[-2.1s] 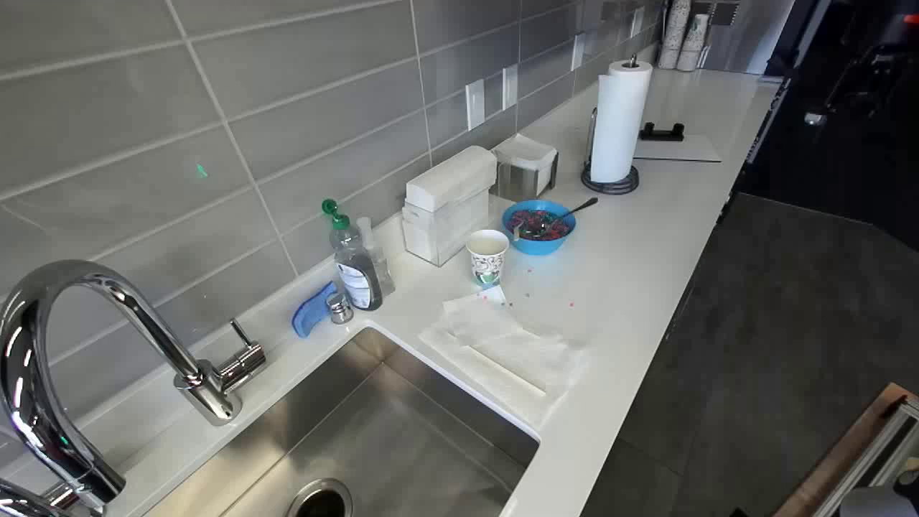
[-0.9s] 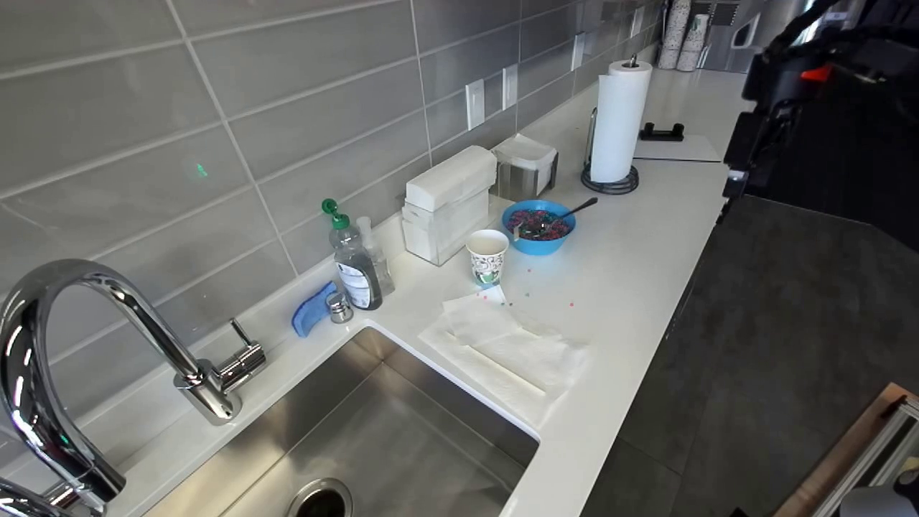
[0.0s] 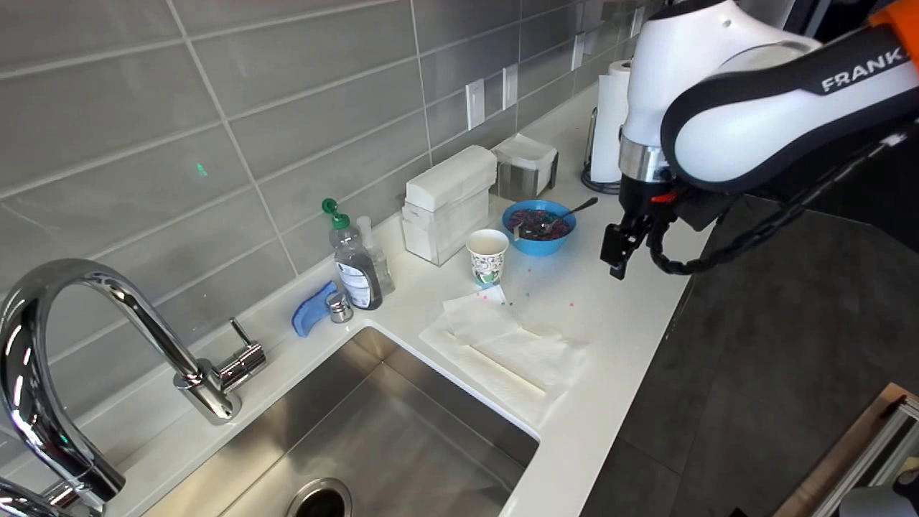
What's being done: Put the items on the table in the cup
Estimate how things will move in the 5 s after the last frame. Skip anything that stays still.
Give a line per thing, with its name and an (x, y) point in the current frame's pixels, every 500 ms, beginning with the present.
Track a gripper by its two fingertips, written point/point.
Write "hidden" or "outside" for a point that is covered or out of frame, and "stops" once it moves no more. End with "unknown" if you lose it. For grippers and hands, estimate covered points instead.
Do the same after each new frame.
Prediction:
small red cereal piece: (572, 304) (572, 304) (572, 304) hidden hidden hidden (571, 304) (563, 295) (538, 264) (512, 233) (491, 236)
gripper: (651, 247)/(619, 274) (643, 250)/(610, 277) (616, 265)/(584, 288) (598, 291)/(568, 311) (591, 303)/(576, 313) (582, 300)/(570, 307) (572, 302)/(567, 306) (560, 293)/(558, 295) (527, 246)/(525, 247) (508, 220)/(506, 222) (489, 233)/(487, 234)

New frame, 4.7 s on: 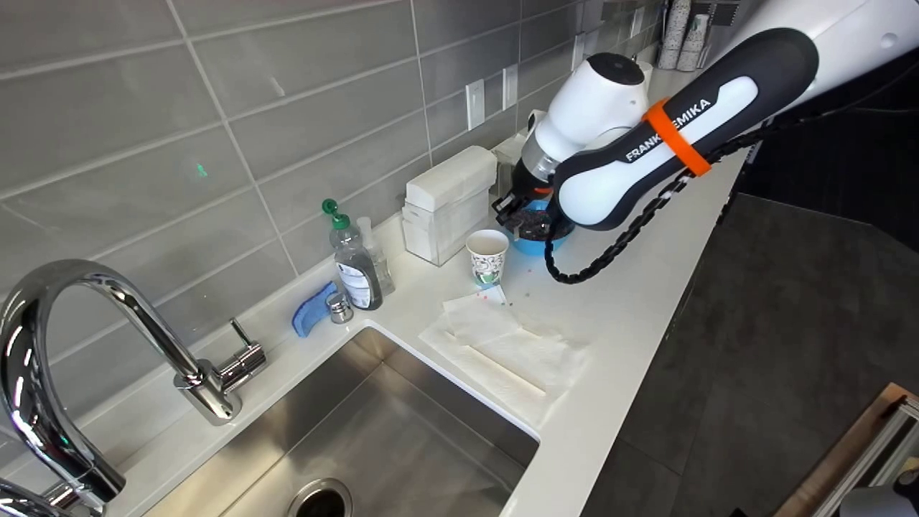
small red cereal piece: (504, 223) (485, 241) hidden hidden hidden hidden hidden hidden hidden hidden hidden
gripper: (502, 220)/(500, 221) (488, 239)/(483, 242) (498, 224)/(478, 239) (531, 220)/(503, 241) (550, 244)/(523, 266) (550, 273)/(534, 287) (542, 282)/(526, 296) (538, 285)/(527, 295) (534, 287)/(524, 295) (531, 293)/(524, 298) (530, 294)/(528, 296)

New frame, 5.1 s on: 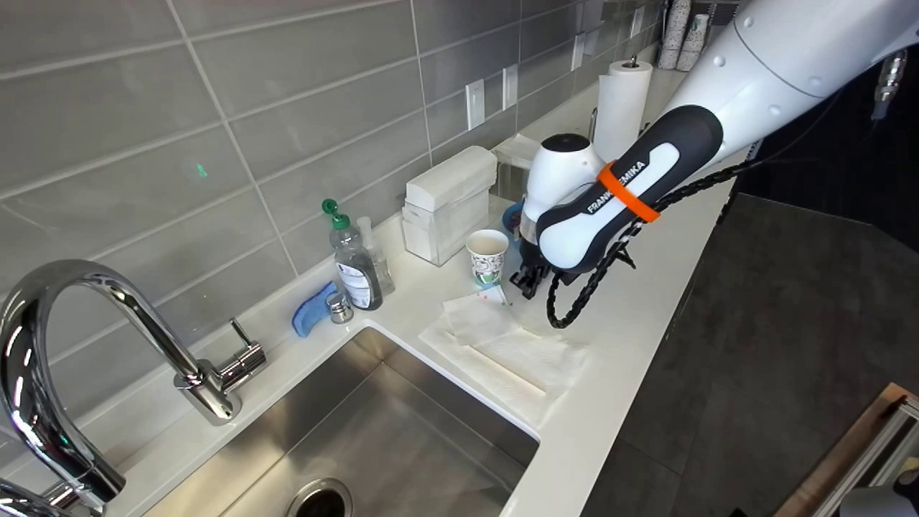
small green cereal piece: (527, 296) (523, 270) (511, 234) (494, 227) (486, 242) hidden hidden hidden hidden hidden hidden
gripper: (529, 294)/(527, 295) (524, 269)/(523, 270) (513, 232)/(511, 233) (492, 226)/(491, 227) (489, 239)/(485, 243) (497, 221)/(476, 235) (539, 208)/(507, 227) (564, 221)/(532, 240) (572, 235)/(537, 250) (573, 235)/(537, 250) (568, 247)/(532, 259)

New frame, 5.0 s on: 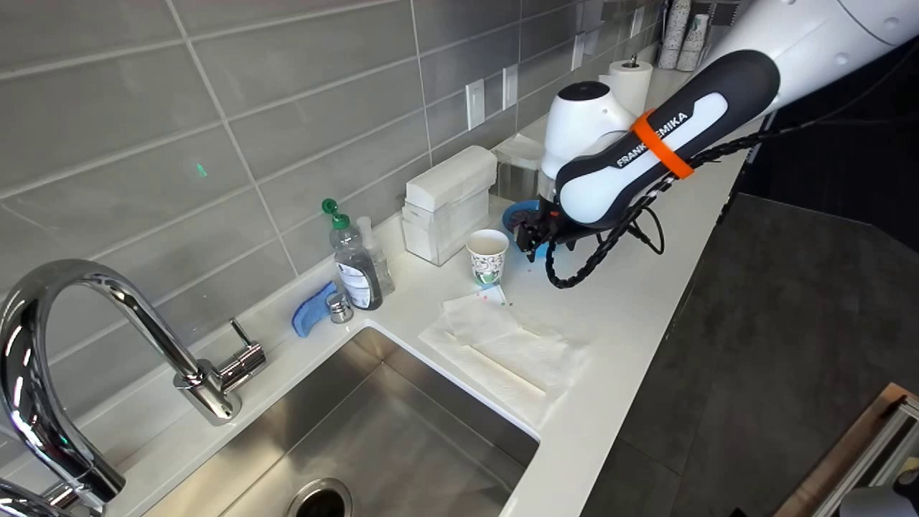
gripper: (568, 247)/(532, 259) (554, 257)/(533, 263) (544, 262)/(529, 267) (540, 263)/(526, 268) (538, 264)/(525, 267) (533, 265)/(523, 268) (529, 269)/(524, 271) (529, 268)/(528, 268) (532, 266)/(531, 266) (538, 235)/(536, 236) (509, 221)/(507, 222)

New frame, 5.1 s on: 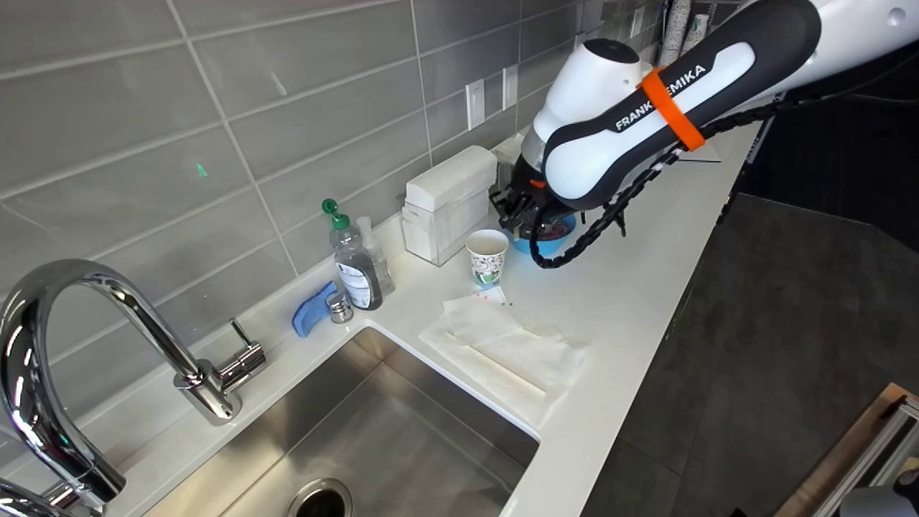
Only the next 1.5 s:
gripper: (505, 224)/(503, 224) (491, 245)/(489, 246) (502, 246)/(480, 253) (499, 211)/(464, 220)

